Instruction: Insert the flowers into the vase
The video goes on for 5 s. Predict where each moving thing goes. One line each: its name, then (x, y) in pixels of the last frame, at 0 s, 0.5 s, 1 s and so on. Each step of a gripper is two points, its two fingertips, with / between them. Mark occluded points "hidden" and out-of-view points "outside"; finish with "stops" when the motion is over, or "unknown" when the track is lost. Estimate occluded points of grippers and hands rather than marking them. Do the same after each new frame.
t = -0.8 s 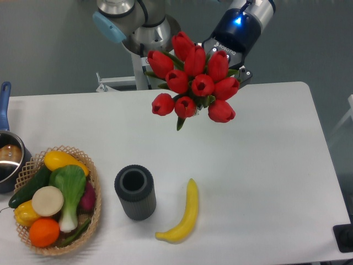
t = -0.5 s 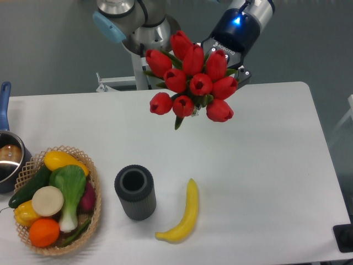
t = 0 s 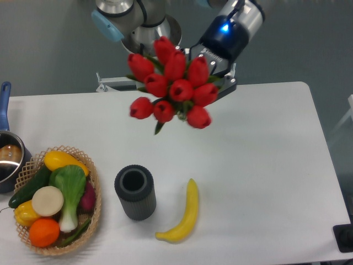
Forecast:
red tulip bouquet: (174, 87) (127, 108) (111, 116) (106, 122) (114, 130) (121, 137) (124, 149) (125, 157) (126, 163) (126, 167) (125, 171)
gripper: (185, 112)/(170, 102) (146, 130)/(132, 118) (119, 148)/(108, 135) (118, 153)/(108, 138) (122, 159)/(113, 144) (126, 167)/(116, 152) (129, 176)/(120, 162) (130, 180)/(121, 166) (132, 185)/(124, 172) (133, 187)/(124, 174) (135, 191)/(125, 175)

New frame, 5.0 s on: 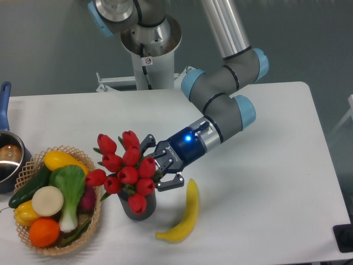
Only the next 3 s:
gripper: (135, 191)/(125, 175) (138, 193)/(125, 173) (143, 195)/(125, 168) (147, 194)/(127, 165) (152, 177)/(130, 152) (191, 149)/(164, 132) (235, 120)/(203, 108)

